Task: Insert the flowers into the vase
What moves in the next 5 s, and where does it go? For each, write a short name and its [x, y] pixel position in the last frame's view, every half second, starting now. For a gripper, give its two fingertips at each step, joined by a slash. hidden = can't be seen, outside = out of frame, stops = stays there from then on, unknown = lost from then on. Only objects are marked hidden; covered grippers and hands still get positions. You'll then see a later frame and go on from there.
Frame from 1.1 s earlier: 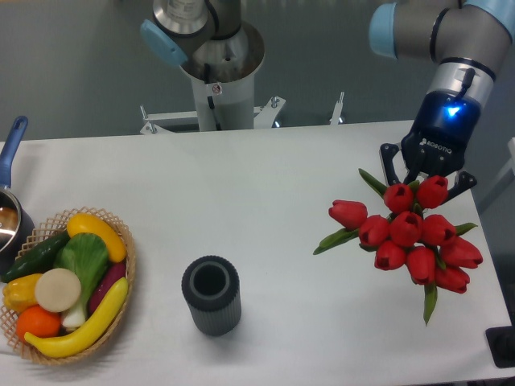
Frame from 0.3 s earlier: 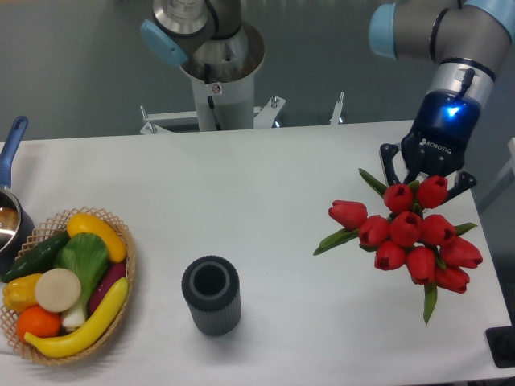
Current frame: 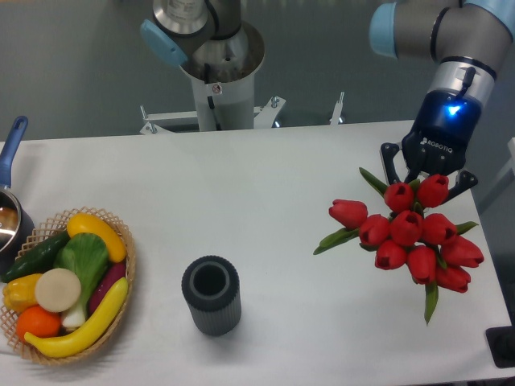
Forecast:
red tulip bouquet: [409, 236] [383, 240] [323, 246] [244, 217] [206, 203] [189, 199] [188, 217] [189, 234] [194, 249] [196, 259] [194, 267]
gripper: [410, 225]/[396, 220] [393, 233]/[380, 227] [341, 250]/[328, 242] [264, 238]/[253, 228] [222, 230]/[213, 220] [209, 232]/[201, 221] [204, 246]/[196, 235] [206, 256]/[198, 245] [209, 267]/[201, 255] [211, 274]/[203, 263] [213, 282]/[206, 271]

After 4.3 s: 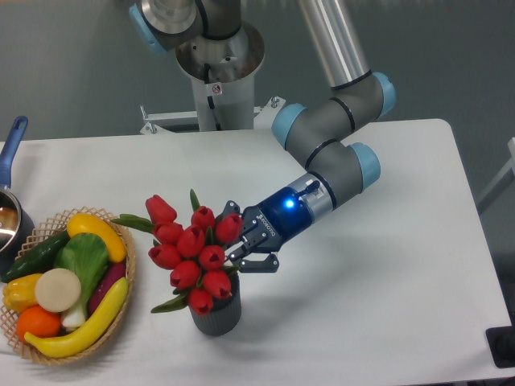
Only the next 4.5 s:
red tulip bouquet: [196, 256] [194, 264] [193, 273] [191, 281] stops
gripper: [210, 273]/[202, 262] [213, 281]/[205, 270] [213, 283]/[205, 272] [221, 288]/[204, 264] [232, 292]/[204, 254] [255, 285]/[222, 247] [349, 236]/[302, 210] [458, 184]/[400, 174] [485, 153]/[425, 145] [470, 137]/[420, 120]

